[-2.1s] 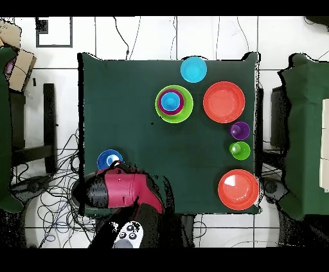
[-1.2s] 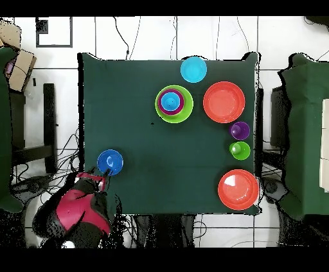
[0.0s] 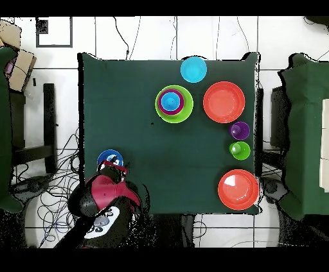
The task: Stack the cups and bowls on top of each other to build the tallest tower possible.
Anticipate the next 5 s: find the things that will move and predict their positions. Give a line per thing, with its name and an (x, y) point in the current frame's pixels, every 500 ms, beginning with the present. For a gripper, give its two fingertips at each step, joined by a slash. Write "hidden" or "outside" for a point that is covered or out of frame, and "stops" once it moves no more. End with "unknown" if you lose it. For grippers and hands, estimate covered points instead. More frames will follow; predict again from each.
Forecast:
gripper: (118, 158)/(127, 161) (115, 158)/(124, 161) (115, 158)/(124, 161) (123, 158)/(132, 161) (124, 158)/(132, 161) (121, 159)/(130, 162) (117, 156)/(126, 159) (113, 152)/(123, 155) (106, 157)/(116, 159) (99, 164)/(109, 165) (101, 164)/(111, 167)

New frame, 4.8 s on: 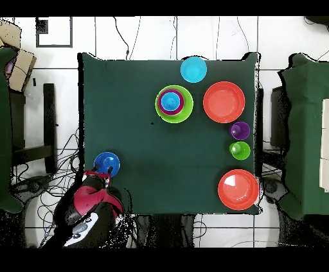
dark blue bowl: (107, 164) (107, 164) (107, 164) (107, 164) (107, 164) (113, 170) (113, 171) (108, 169) (106, 166) (109, 165) (108, 163)
gripper: (100, 165)/(110, 167) (108, 162)/(117, 165) (113, 161)/(122, 164) (110, 161)/(119, 164) (113, 168)/(122, 170) (120, 173)/(129, 175) (121, 175)/(124, 175) (120, 173)/(121, 173) (118, 173)/(118, 173) (120, 174)/(120, 174) (117, 173)/(117, 173)

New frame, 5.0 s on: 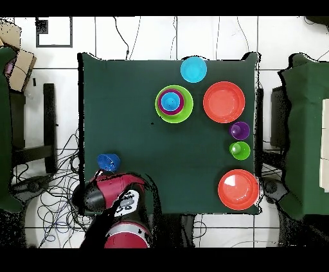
dark blue bowl: (108, 163) (109, 162) (109, 158) (109, 152) (116, 142) (121, 132) (126, 122) (133, 111) (138, 105) (145, 101) (141, 100)
gripper: (117, 173)/(117, 173) (118, 173)/(118, 173) (117, 168)/(117, 168) (120, 160)/(120, 160) (125, 152)/(125, 152) (131, 143)/(131, 143) (136, 133)/(136, 133) (144, 119)/(144, 119) (151, 110)/(151, 110) (158, 108)/(158, 108) (155, 108)/(155, 108)

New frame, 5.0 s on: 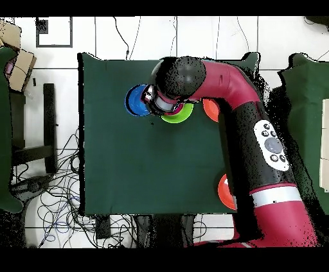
dark blue bowl: (141, 100) (140, 94) (145, 87) (151, 86) (156, 87) (163, 87) (169, 88) (169, 88) (168, 88) stops
gripper: (156, 109)/(156, 109) (154, 103)/(154, 103) (159, 96)/(159, 96) (164, 94)/(164, 94) (170, 96)/(170, 96) (177, 96)/(177, 96) (183, 98)/(183, 98) stops

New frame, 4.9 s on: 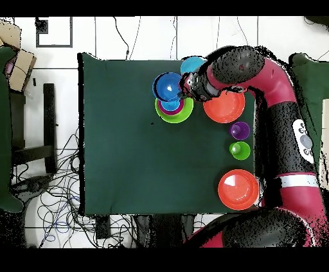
dark blue bowl: (167, 87) (166, 87) (164, 76) (159, 75) (157, 77) stops
gripper: (182, 96)/(182, 96) (180, 96)/(180, 96) (177, 92)/(185, 99) (178, 91)/(187, 97) (178, 91)/(187, 97) (165, 83)/(175, 88) (149, 89)/(159, 92) (143, 110)/(153, 112) (142, 130)/(153, 132) (144, 127)/(155, 129) (148, 126)/(159, 127)

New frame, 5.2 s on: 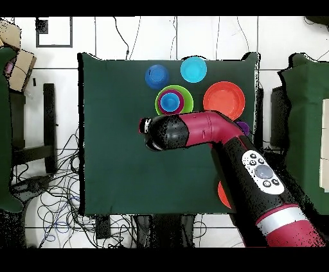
gripper: (149, 125)/(160, 127) (154, 112)/(164, 114) (179, 101)/(190, 102) (200, 98)/(212, 97) (194, 81)/(205, 78) (184, 79)/(194, 77) (190, 86)/(200, 84) (195, 89)/(205, 88) (201, 91)/(211, 89) (198, 95)/(208, 94) (195, 99)/(205, 97)

